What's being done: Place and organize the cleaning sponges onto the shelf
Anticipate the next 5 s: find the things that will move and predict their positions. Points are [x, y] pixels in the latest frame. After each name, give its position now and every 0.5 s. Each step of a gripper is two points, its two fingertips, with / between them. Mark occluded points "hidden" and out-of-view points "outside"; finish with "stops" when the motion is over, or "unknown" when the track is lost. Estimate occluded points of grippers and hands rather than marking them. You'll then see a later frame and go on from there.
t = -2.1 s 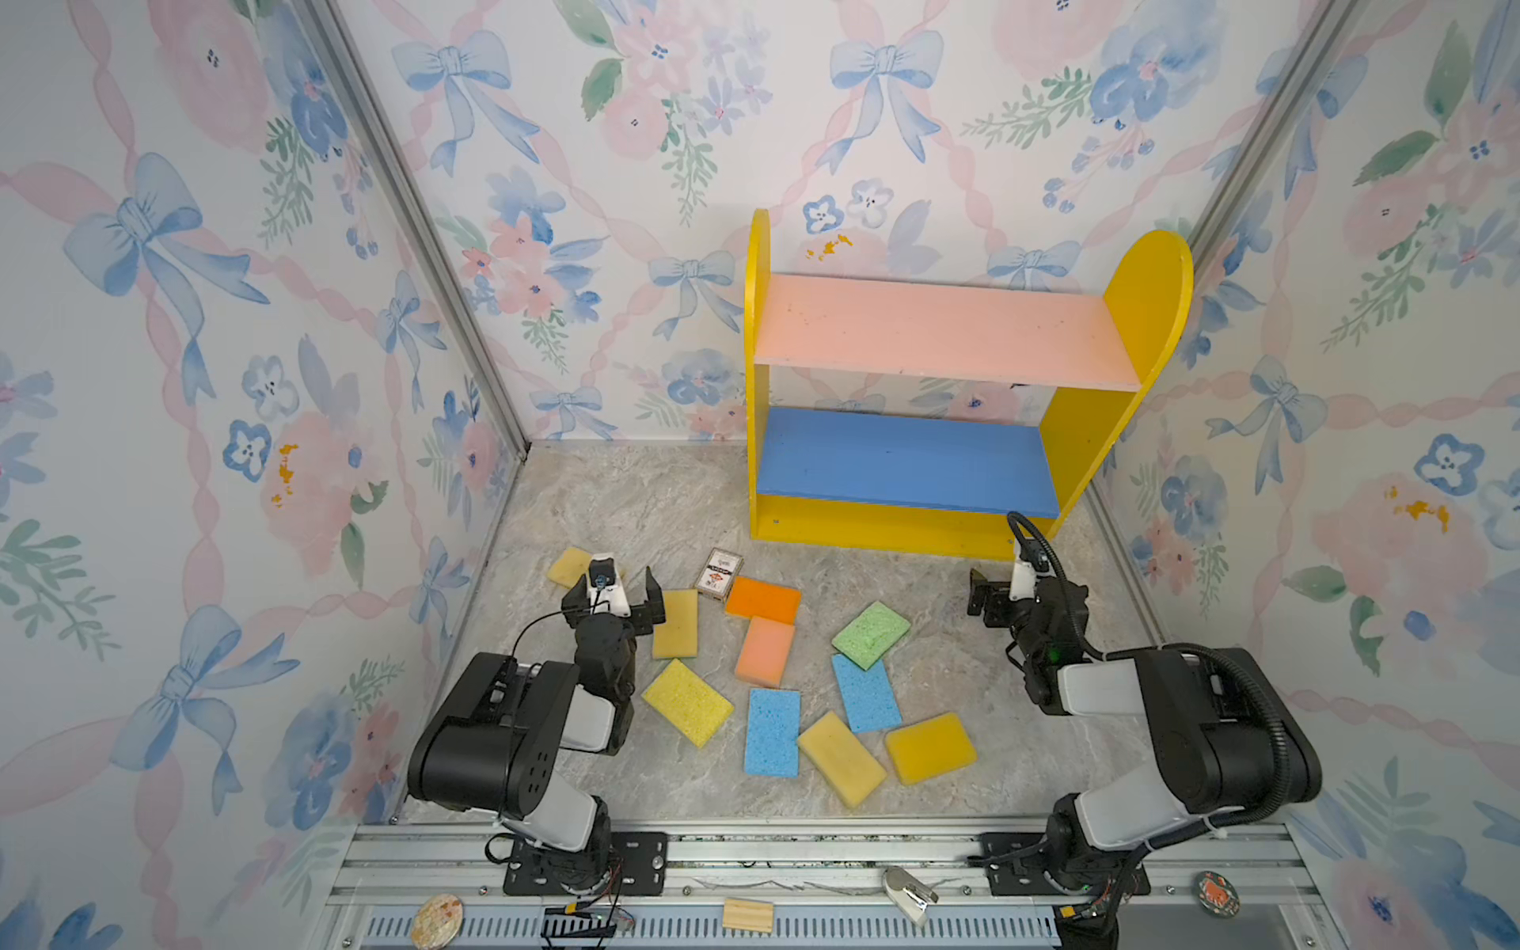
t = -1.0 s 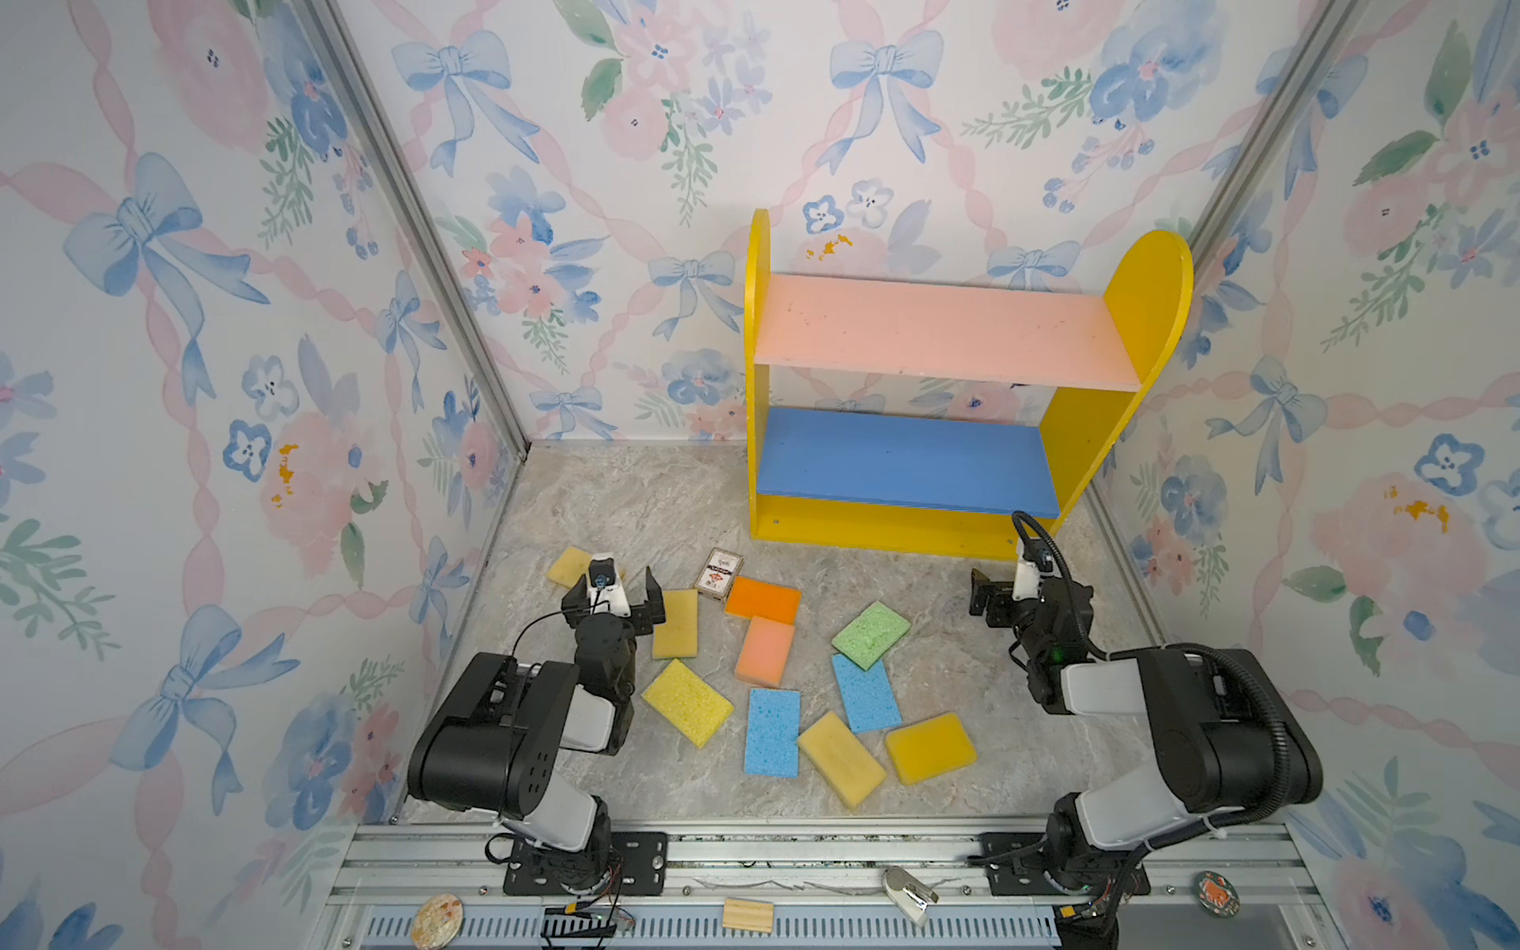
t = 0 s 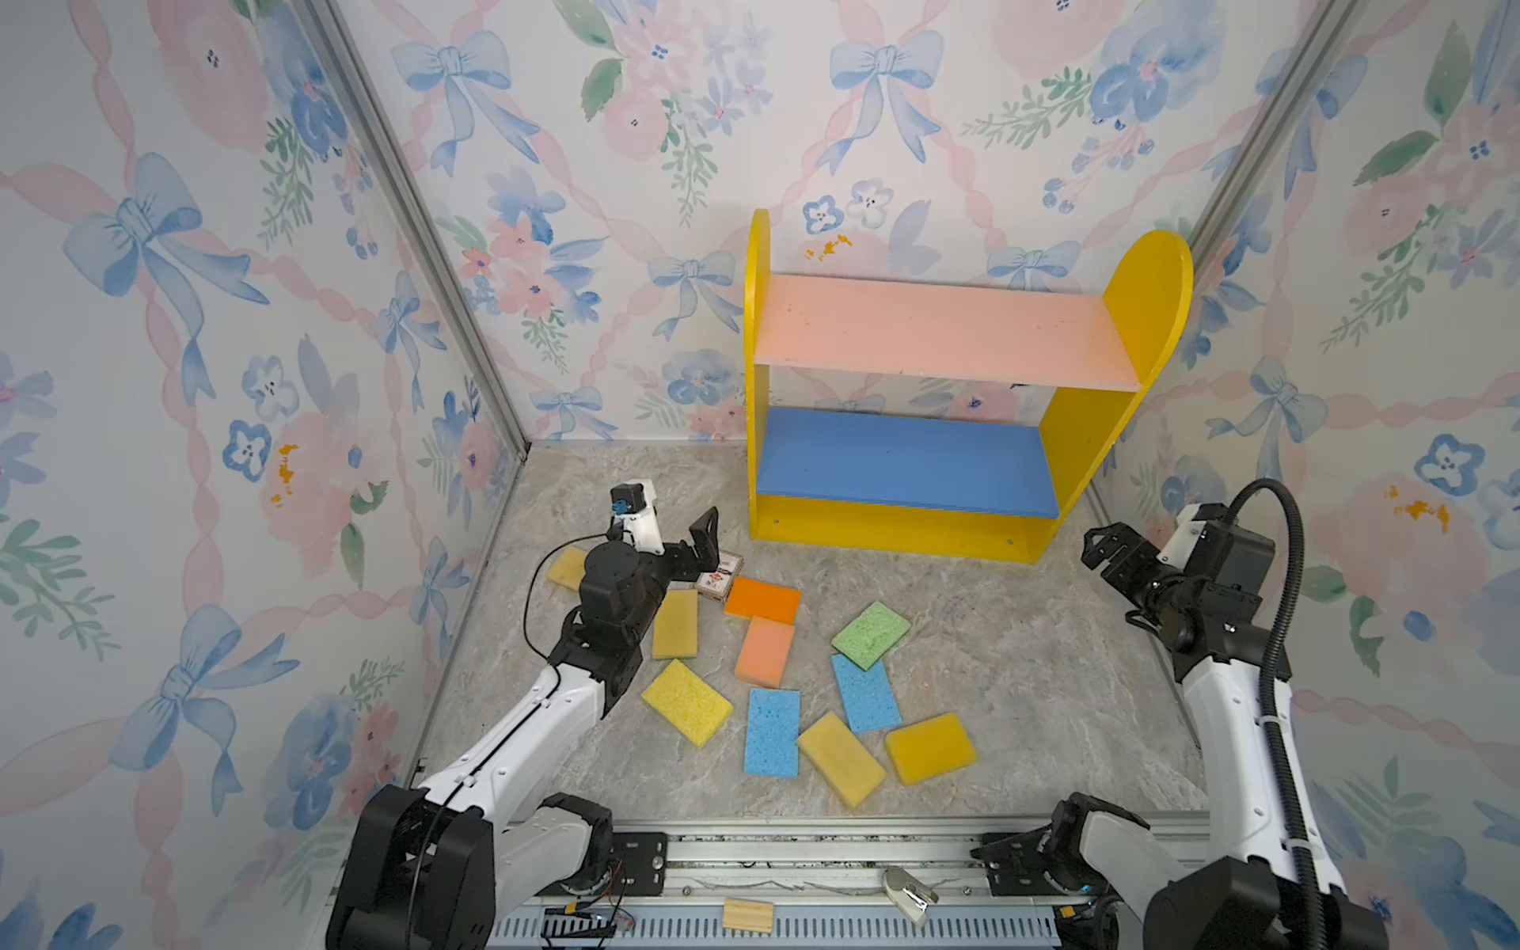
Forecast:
yellow shelf with pink and blue boards: [945, 406] [945, 406] [945, 406] [943, 404] [941, 401] [916, 410] [857, 434] [826, 459] [822, 475] stops
green sponge: [869, 634] [869, 634] [869, 634] [869, 634] [869, 634] [869, 634] [869, 634] [867, 647] [864, 665] stops
tan-yellow sponge: [674, 622] [674, 622] [674, 622] [674, 622] [674, 622] [672, 627] [651, 662] [632, 697] [622, 715] stops
bright yellow porous sponge: [686, 701] [686, 701] [686, 701] [686, 701] [686, 701] [686, 702] [679, 723] [672, 738] stops
small red and white card box: [717, 572] [717, 572] [717, 572] [717, 572] [717, 572] [716, 575] [702, 608] [688, 644] [682, 663] stops
orange sponge: [762, 598] [762, 598] [762, 598] [762, 598] [762, 598] [762, 598] [755, 611] [746, 634] [741, 653] stops
salmon pink sponge: [765, 651] [765, 651] [765, 651] [765, 651] [765, 651] [765, 651] [765, 662] [762, 685] [758, 705] stops
blue sponge: [772, 731] [772, 731] [772, 731] [772, 731] [772, 731] [772, 731] [773, 741] [777, 766] [781, 791] stops
blue sponge: [867, 691] [867, 691] [867, 691] [867, 691] [867, 691] [867, 691] [867, 691] [866, 705] [864, 724] stops
tan-yellow sponge: [841, 758] [841, 758] [841, 758] [841, 758] [841, 758] [841, 758] [845, 765] [852, 784] [857, 803] stops
robot's left gripper: [655, 509]/[715, 511] [714, 471]/[771, 484] [728, 429]/[785, 443] [738, 403]/[778, 409] [754, 390]/[766, 392] [741, 400]/[753, 402] [665, 443]/[675, 444] [627, 487]/[637, 487] [614, 500]/[662, 502] [595, 568]/[650, 561] [571, 621]/[616, 580]
robot's right gripper: [1088, 533]/[1136, 572] [1079, 482]/[1131, 510] [1062, 451]/[1117, 465] [1072, 433]/[1114, 443] [1083, 432]/[1095, 436] [1073, 438]/[1084, 440] [1013, 464]/[1025, 466] [997, 501]/[1009, 503] [988, 523]/[1022, 526] [995, 573]/[1043, 572] [982, 660]/[1024, 664]

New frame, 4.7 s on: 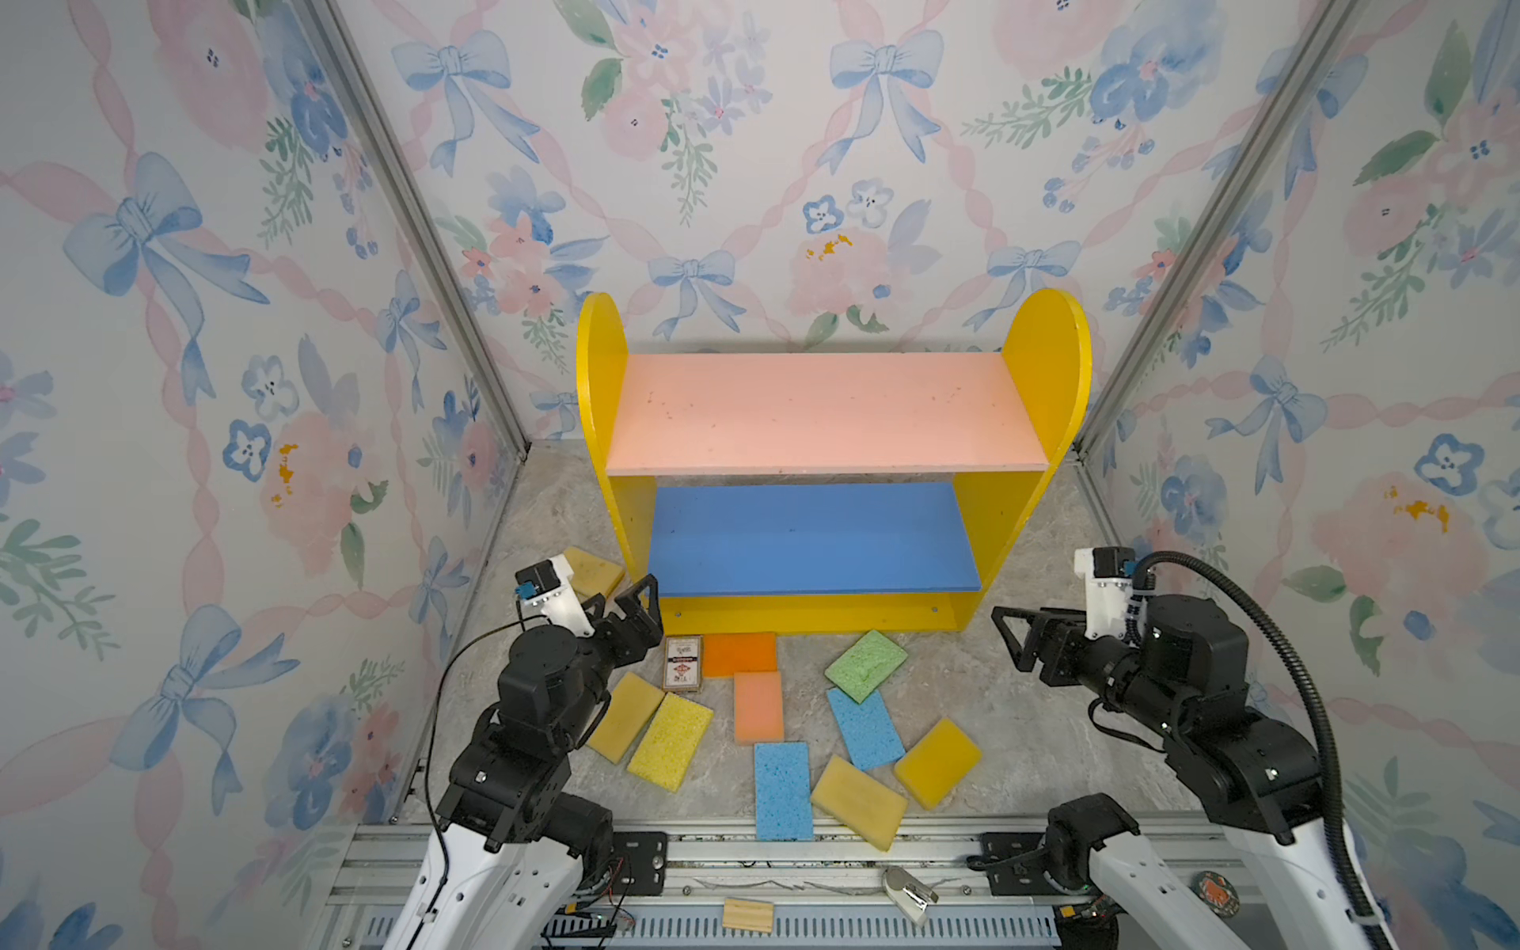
tan-yellow sponge: [584, 572] [584, 572] [584, 572] [586, 572] [587, 570] [585, 560] [583, 548] [629, 572] [712, 619] [752, 634] [752, 623]
robot's left gripper: [603, 597]/[653, 579] [557, 621]/[598, 573] [573, 625]/[596, 579] [578, 592]/[591, 565] [583, 587]/[584, 584] [563, 579]/[564, 577] [519, 539]/[520, 539] [633, 602]/[634, 601] [708, 636]/[710, 635] [735, 640]/[738, 639] [737, 639]/[739, 639]
robot's right gripper: [992, 611]/[1037, 612] [980, 665]/[1022, 669] [955, 654]/[997, 662] [943, 638]/[985, 647] [938, 628]/[980, 637] [883, 649]/[927, 643] [886, 650]/[930, 637] [847, 696]/[882, 654] [769, 660]/[807, 625] [772, 641]/[803, 627] [768, 644]/[787, 638]

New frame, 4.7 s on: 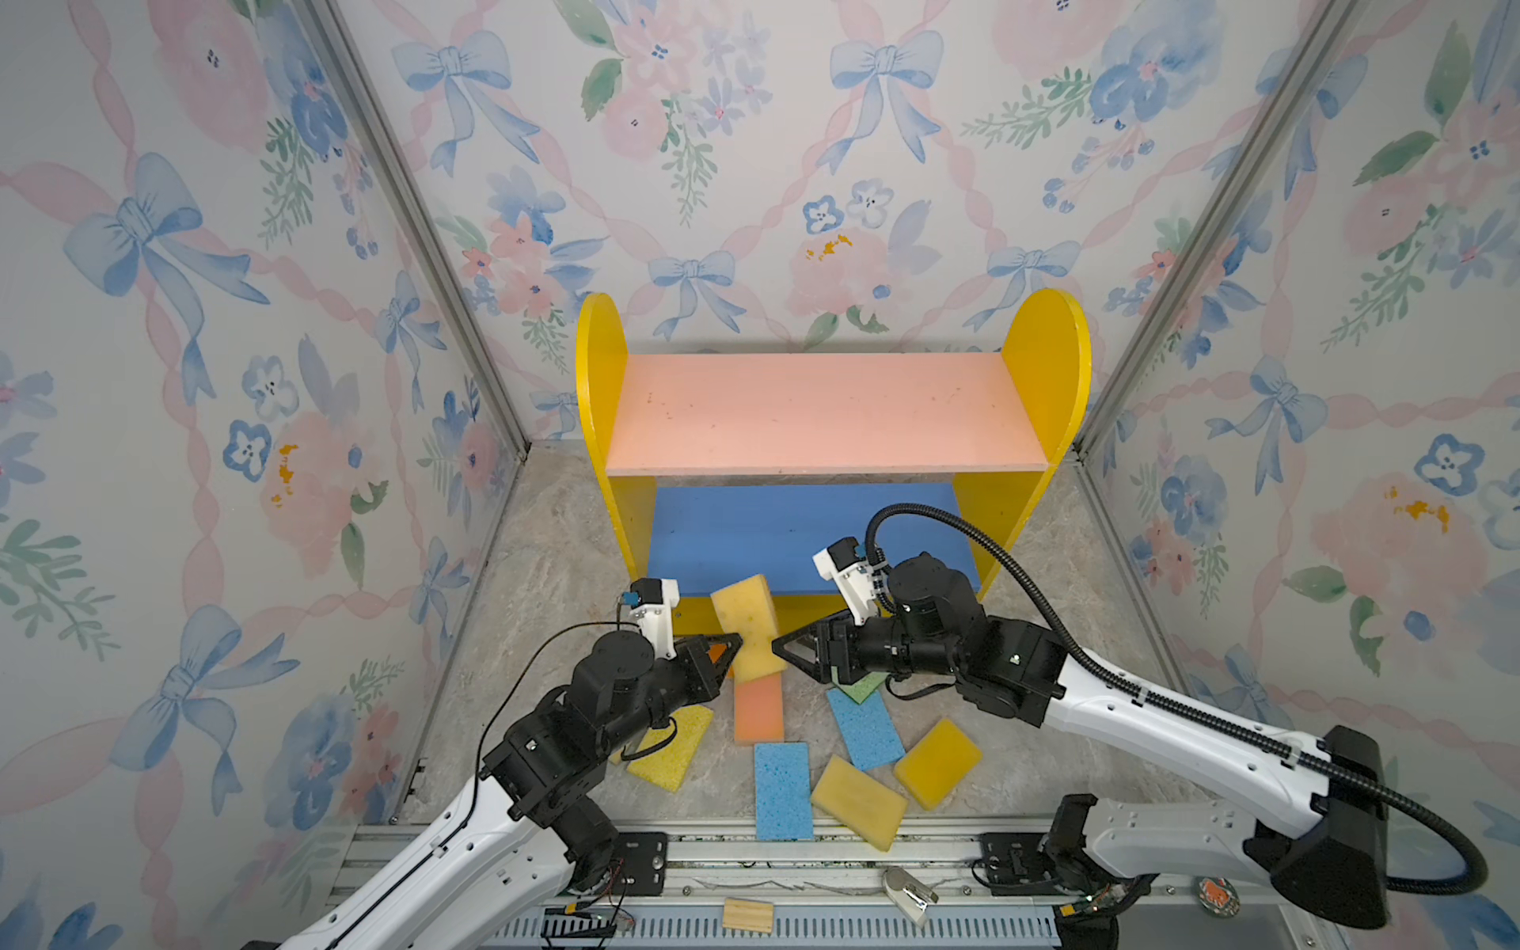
tan-yellow sponge: [751, 627] [753, 620] [750, 608] [721, 571] [685, 549] [678, 553] stops
robot's left gripper: [736, 640]/[739, 639] [737, 636]/[739, 635] [708, 645]/[740, 636] [658, 680]/[699, 667] [649, 687]/[694, 676] [648, 687]/[697, 676] [645, 687]/[699, 675] [643, 688]/[703, 674] [692, 689]/[744, 682] [727, 692]/[773, 690] [735, 689]/[779, 686]
robot's right gripper: [774, 645]/[797, 636] [765, 645]/[778, 641] [779, 623]/[782, 623] [730, 591]/[732, 592] [686, 564]/[688, 565] [668, 564]/[695, 572] [665, 565]/[697, 570] [674, 566]/[708, 569] [752, 631]/[790, 628] [882, 685]/[914, 701] [874, 670]/[899, 691]

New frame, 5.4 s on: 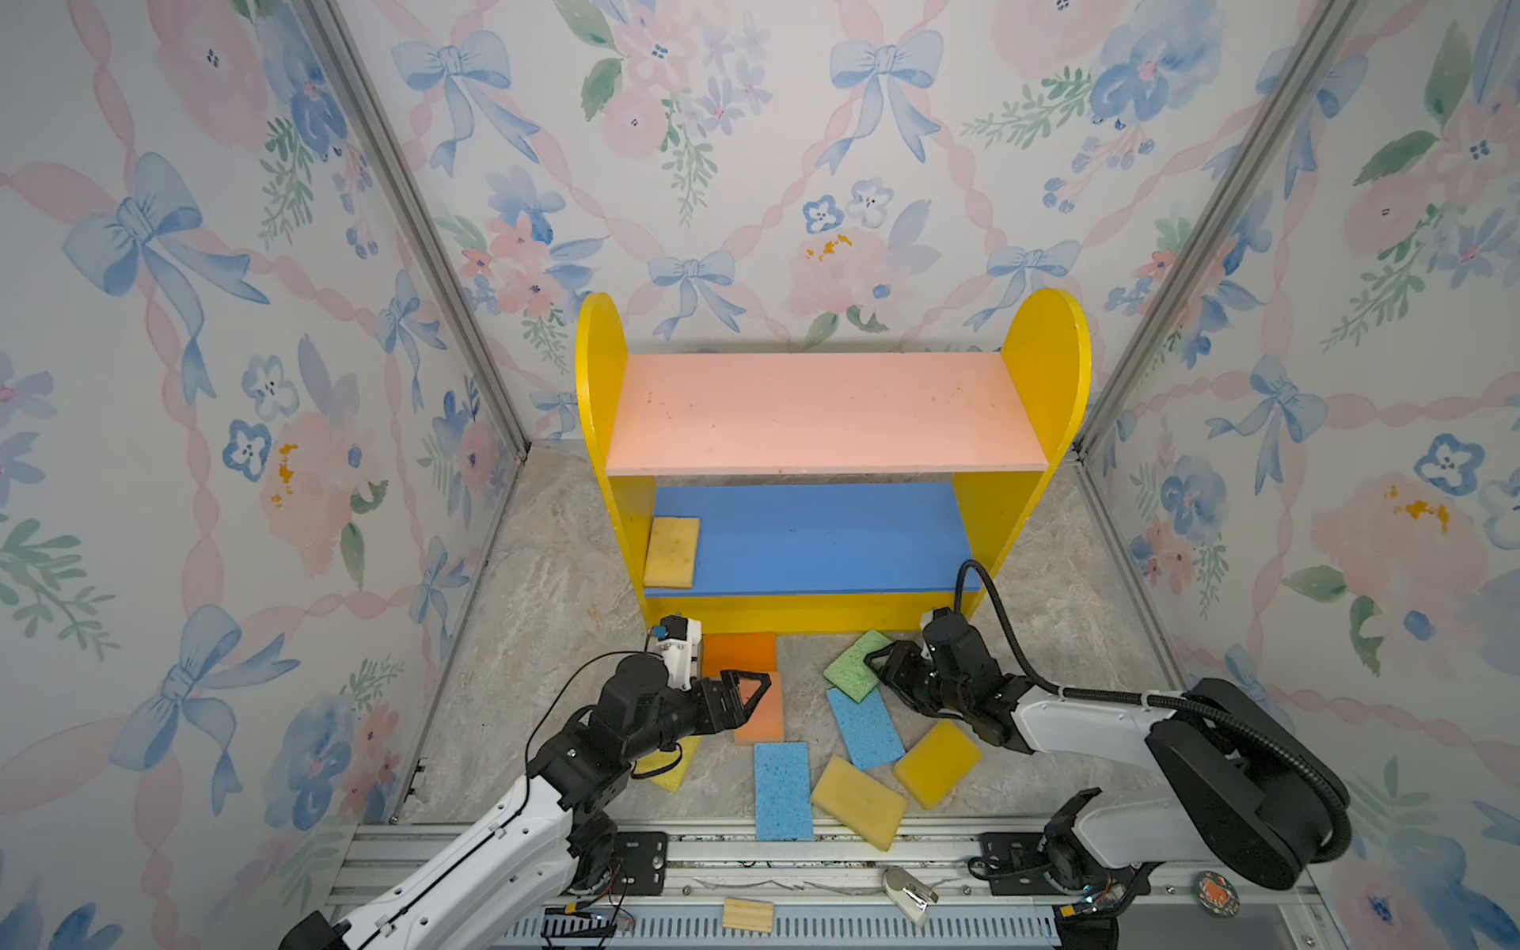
green sponge: [864, 665] [860, 653] [812, 672] [773, 681] [769, 667] [767, 663] [767, 662] [772, 625] [756, 589] [734, 562] [722, 549]
robot's left gripper: [727, 687]/[768, 681] [730, 689]/[769, 682] [747, 682]/[775, 676] [762, 667]/[771, 665] [756, 649]/[758, 648] [753, 645]/[754, 645] [755, 646]/[756, 645] [728, 643]/[749, 638] [683, 698]/[725, 677] stops
robot's right gripper: [866, 659]/[882, 674] [866, 647]/[874, 653] [817, 665]/[824, 666] [778, 676]/[783, 675] [778, 676]/[790, 675] [789, 676]/[796, 675] [786, 678]/[790, 678] [789, 662]/[790, 662] [775, 605]/[777, 606] [742, 571]/[743, 572] [732, 556]/[739, 561]

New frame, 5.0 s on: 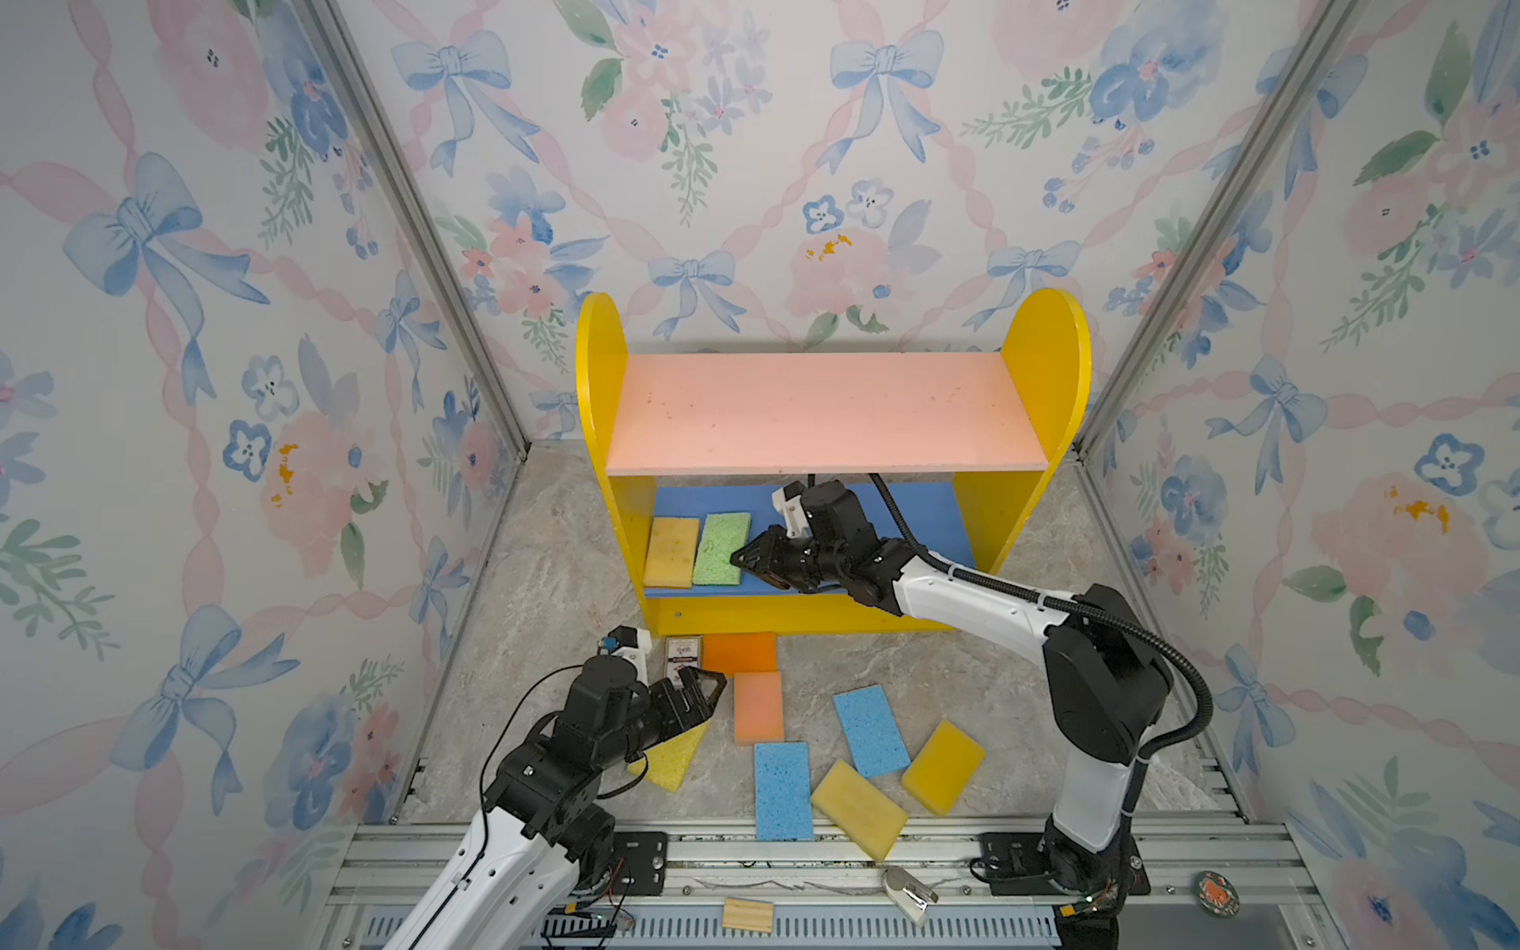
golden yellow sponge: [943, 767] [943, 767] [943, 767] [943, 767] [943, 767] [943, 767] [943, 767] [943, 767] [943, 767] [943, 767] [931, 724]
robot's left gripper: [679, 703]/[723, 680] [678, 701]/[722, 678] [675, 700]/[719, 675] [675, 699]/[719, 675] [683, 702]/[727, 679] [716, 712]/[759, 696] [717, 713]/[759, 697] [717, 711]/[760, 694] [717, 711]/[760, 695] [717, 713]/[761, 697] [740, 705]/[778, 694]
robot's right gripper: [732, 556]/[739, 561] [729, 549]/[752, 560] [720, 540]/[743, 551] [735, 546]/[760, 556] [783, 627]/[825, 626] [852, 722]/[910, 709] [884, 720]/[949, 720] [925, 730]/[985, 765] [929, 724]/[984, 763] [930, 734]/[977, 762] [919, 686]/[962, 709]

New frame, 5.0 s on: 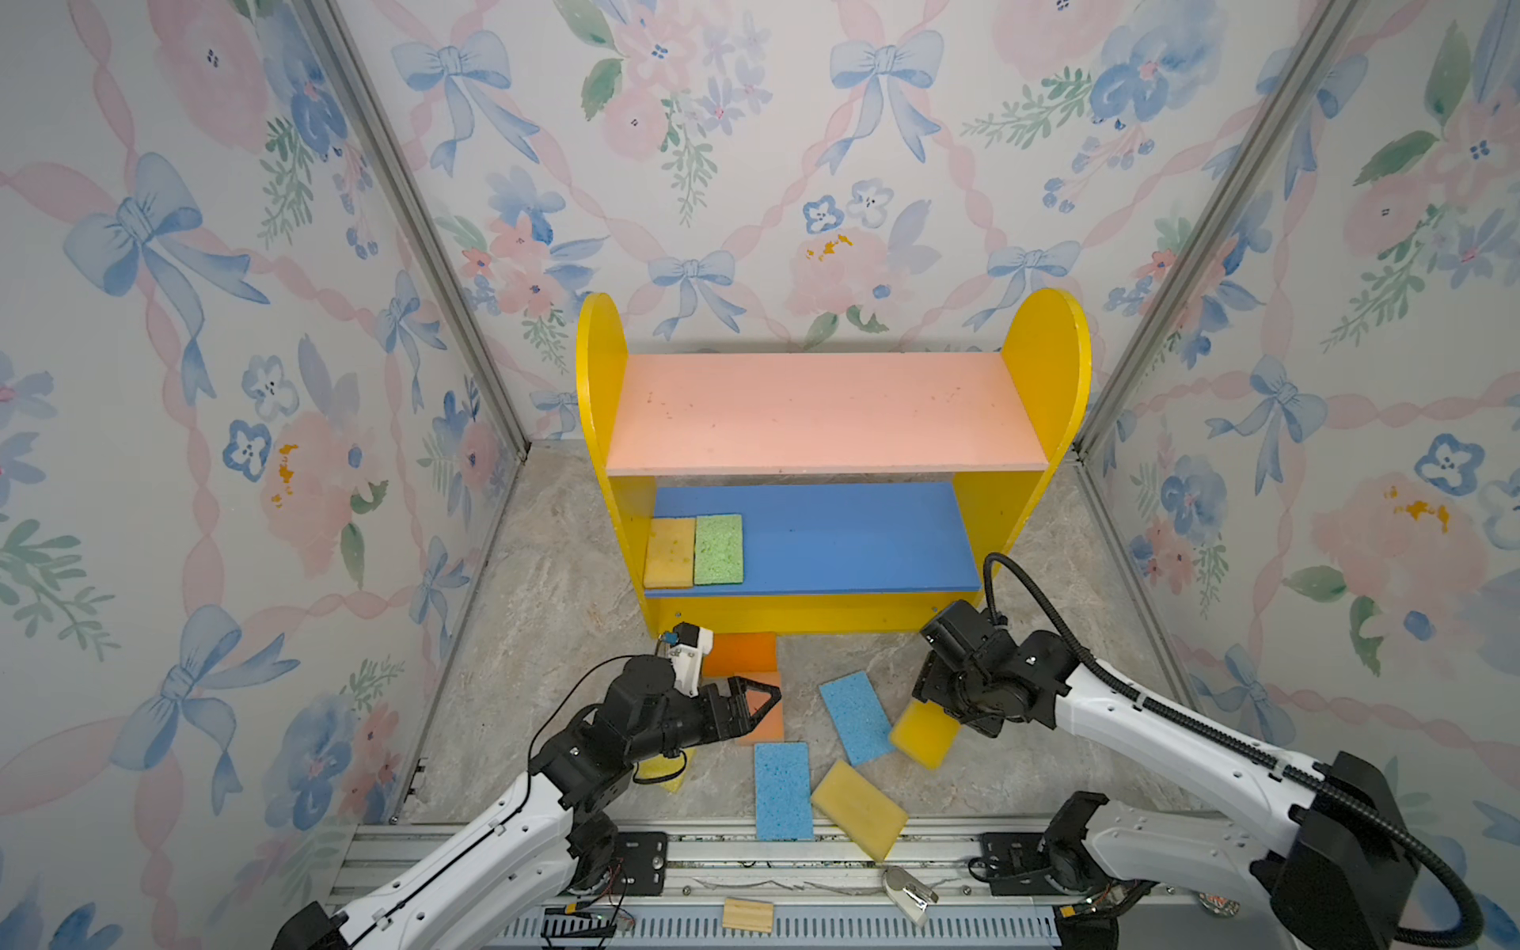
golden yellow sponge: [931, 724] [853, 689] [829, 696] [804, 681] [783, 656] [777, 645] [780, 644] [812, 598] [798, 569] [777, 553] [769, 551]
robot's left gripper: [740, 705]/[778, 694] [788, 714]/[821, 713] [796, 708]/[822, 706] [805, 703]/[808, 703] [783, 670]/[784, 668] [779, 663]/[779, 662] [780, 665]/[782, 662] [742, 664]/[762, 655] [711, 695]/[750, 674] stops
robot's right gripper: [919, 686]/[962, 709] [832, 651]/[874, 658] [807, 660]/[848, 663] [776, 660]/[832, 659] [804, 668]/[841, 666] [784, 676]/[806, 674] [791, 675]/[798, 674] [824, 627]/[831, 628] [807, 595]/[815, 596] [782, 570]/[790, 572] [778, 569]/[786, 572]

